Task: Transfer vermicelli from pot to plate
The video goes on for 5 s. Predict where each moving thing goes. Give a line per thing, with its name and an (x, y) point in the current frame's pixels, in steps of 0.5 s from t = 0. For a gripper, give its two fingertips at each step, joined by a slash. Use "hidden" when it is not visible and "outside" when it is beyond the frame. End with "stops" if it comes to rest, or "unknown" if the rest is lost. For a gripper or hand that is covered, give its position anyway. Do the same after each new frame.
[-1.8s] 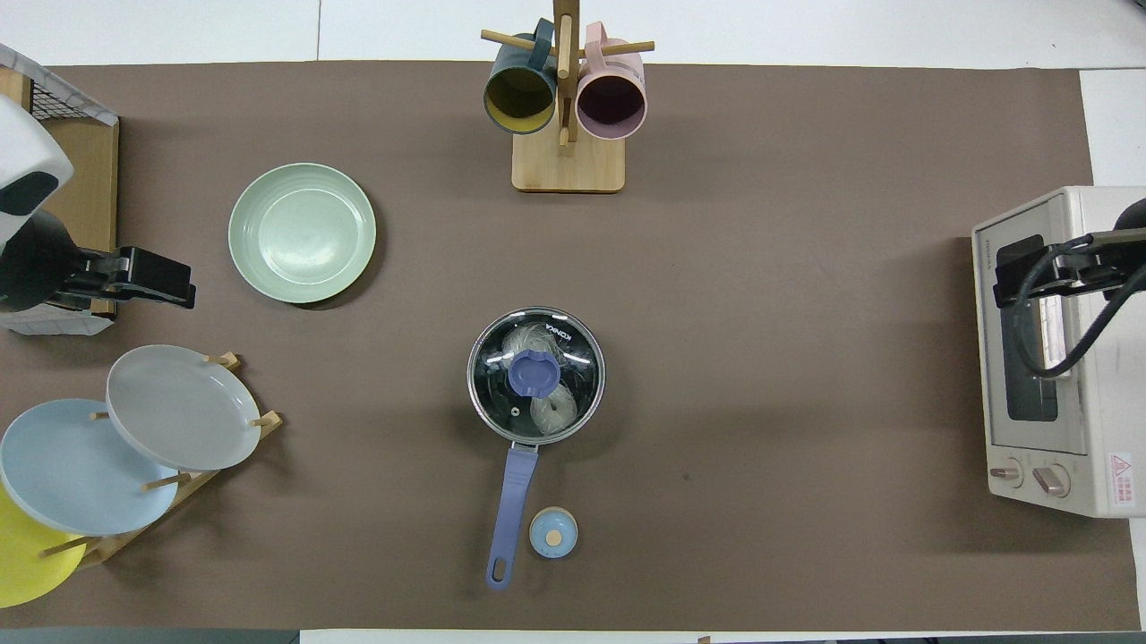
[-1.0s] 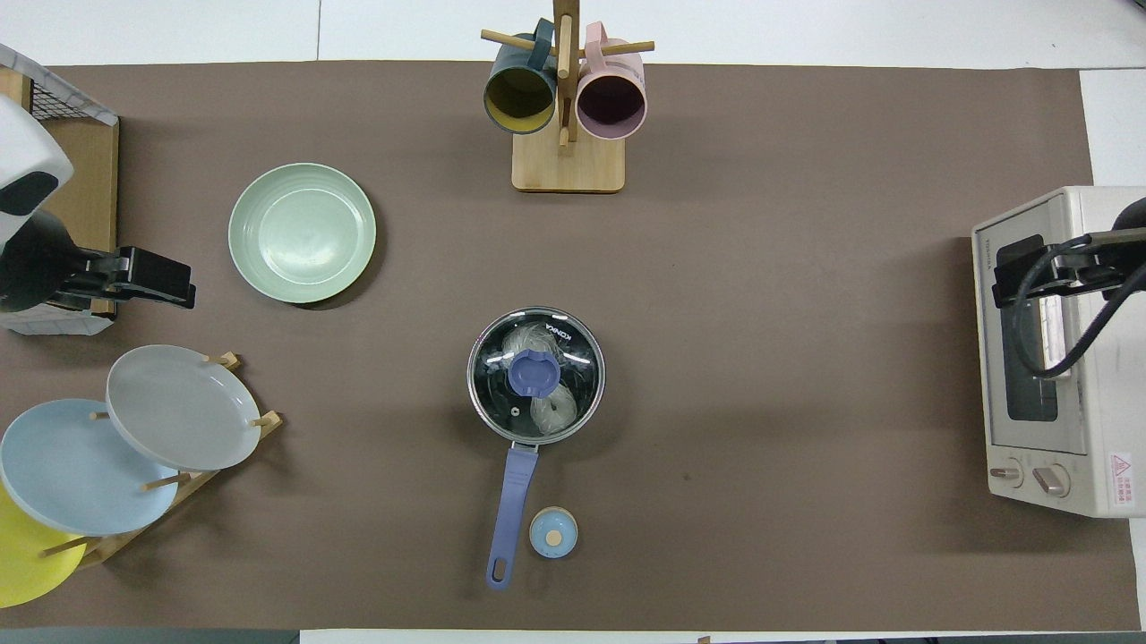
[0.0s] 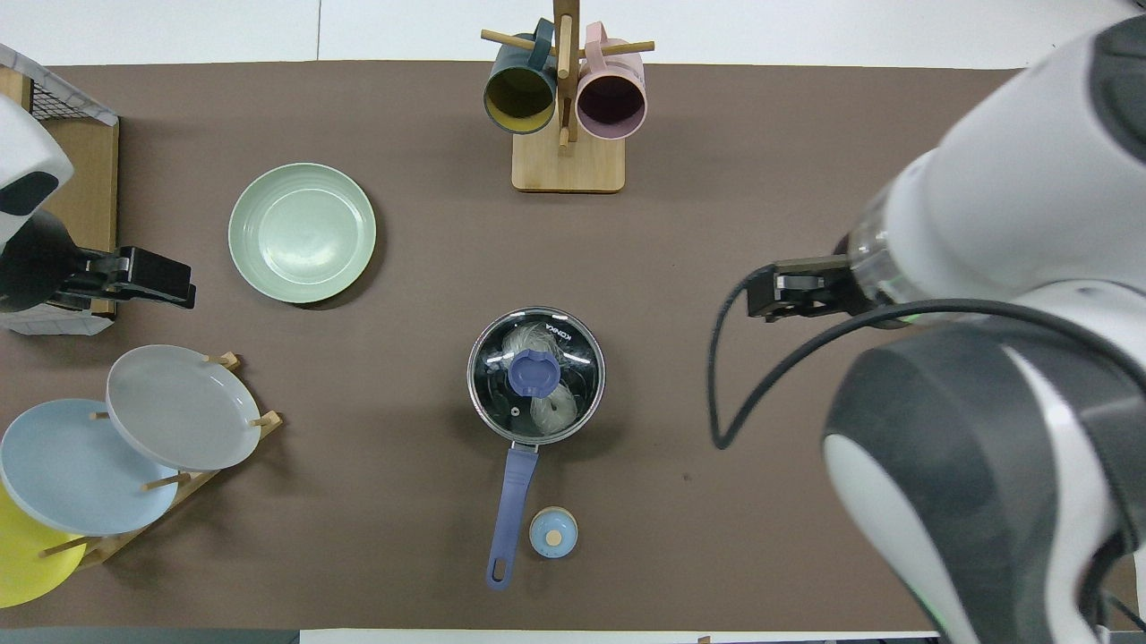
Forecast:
glass lid with blue knob: (535, 374) (535, 374) hidden hidden hidden hidden hidden hidden (612, 315) (689, 290) (781, 262)
robot's left gripper: (182, 294)/(84, 295) (182, 294)/(84, 295) (182, 294)/(84, 295) (182, 294)/(84, 295) (182, 294)/(84, 295) (182, 294)/(84, 295) (182, 294)/(84, 295) (182, 294)/(84, 295) (185, 289)/(86, 294) (260, 294)/(165, 297) (475, 328)/(392, 334)
robot's right gripper: (877, 306)/(775, 310) (617, 319)/(529, 311) (551, 347)/(476, 337) (557, 360)/(485, 354) (567, 368)/(499, 362) (561, 376)/(503, 372) (560, 374)/(512, 371) (557, 359)/(506, 355) (620, 316)/(566, 321) (738, 257)/(686, 267) (820, 247)/(773, 259)

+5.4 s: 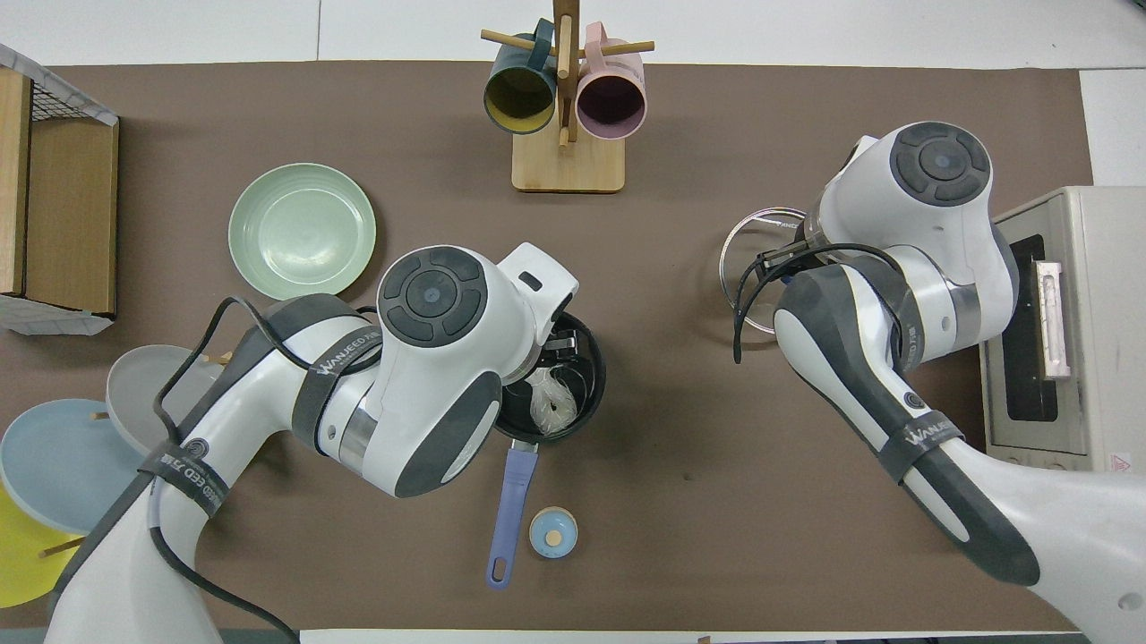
white vermicelli bundle: (539, 377) (539, 377) (539, 377) (539, 377) (537, 370) (517, 353) (440, 301) (304, 237) (292, 233) (304, 233) (304, 233)
robot's left gripper: (561, 352)/(490, 360) (567, 367)/(499, 373) (574, 374)/(510, 379) (556, 377)/(527, 379) (548, 367)/(531, 368) (523, 348)/(505, 350) (439, 294)/(420, 296) (278, 226)/(260, 227) (287, 229)/(271, 229) (299, 231)/(285, 231) (299, 230)/(285, 228)
robot's right gripper: (817, 259)/(772, 272) (832, 263)/(788, 278) (833, 267)/(790, 282) (836, 267)/(788, 283) (848, 250)/(783, 271) (905, 250)/(828, 268) (1023, 267)/(929, 278) (1058, 286)/(960, 294) (1118, 286)/(1015, 288) stops

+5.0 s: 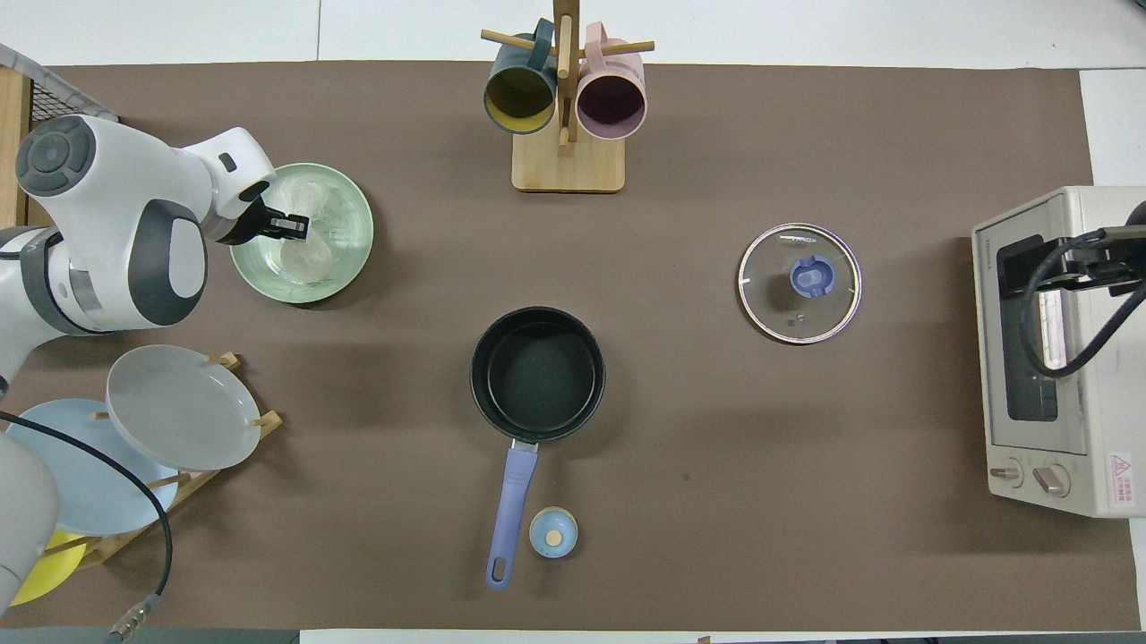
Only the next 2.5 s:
robot's left gripper: (299, 230)/(285, 228) (271, 220)/(204, 213) (205, 230)/(119, 236) (185, 286)/(92, 293) (158, 296)/(56, 300) (138, 293)/(36, 301)
robot's right gripper: (1111, 283)/(1008, 287) (1108, 283)/(1005, 287) (1095, 282)/(993, 288) stops

